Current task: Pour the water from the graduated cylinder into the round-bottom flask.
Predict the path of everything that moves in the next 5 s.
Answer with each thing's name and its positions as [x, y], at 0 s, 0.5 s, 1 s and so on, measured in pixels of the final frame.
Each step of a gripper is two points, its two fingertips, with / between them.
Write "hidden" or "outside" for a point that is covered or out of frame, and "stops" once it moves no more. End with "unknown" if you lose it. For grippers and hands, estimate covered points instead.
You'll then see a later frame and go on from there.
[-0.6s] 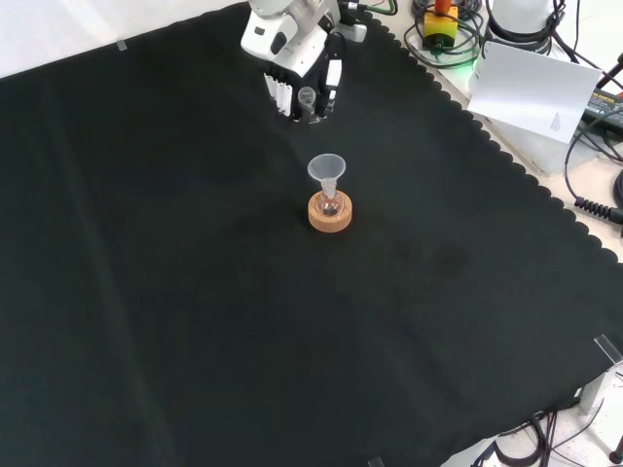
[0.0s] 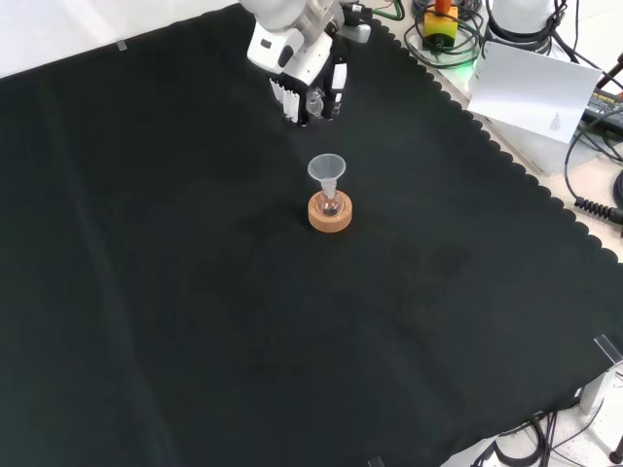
clear graduated cylinder: [314, 104] [320, 114] [326, 124] [329, 129] [327, 127] [327, 122] [324, 117] [325, 120] [326, 125] stops
robot gripper: [304, 118]/[326, 113] [309, 125]/[331, 120] [315, 133]/[337, 127] [318, 136]/[339, 130] [317, 133]/[338, 127] [316, 128]/[338, 123] [313, 124]/[335, 118] [314, 126]/[335, 121] [316, 131]/[336, 125] stops

